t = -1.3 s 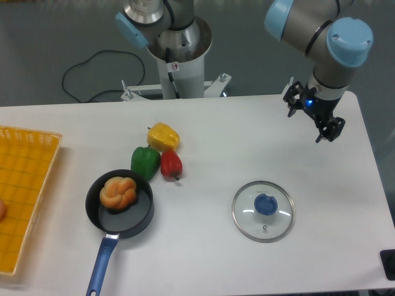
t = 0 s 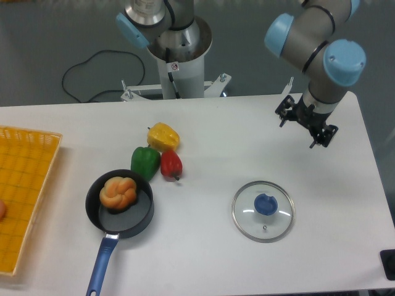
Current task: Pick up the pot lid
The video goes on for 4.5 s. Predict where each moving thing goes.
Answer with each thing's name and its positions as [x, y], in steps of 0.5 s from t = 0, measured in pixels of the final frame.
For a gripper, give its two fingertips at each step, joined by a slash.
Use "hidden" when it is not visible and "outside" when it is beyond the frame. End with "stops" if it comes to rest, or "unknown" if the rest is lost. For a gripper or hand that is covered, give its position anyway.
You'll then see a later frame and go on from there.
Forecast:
gripper: [311, 144]/[283, 125] [306, 169]/[275, 155] [300, 190]/[269, 175] [291, 201]/[261, 186] [284, 207]/[253, 193] [282, 211]/[251, 196] [282, 212]/[252, 198] [280, 213]/[255, 202] [277, 212]/[259, 204] [278, 208]/[261, 200]

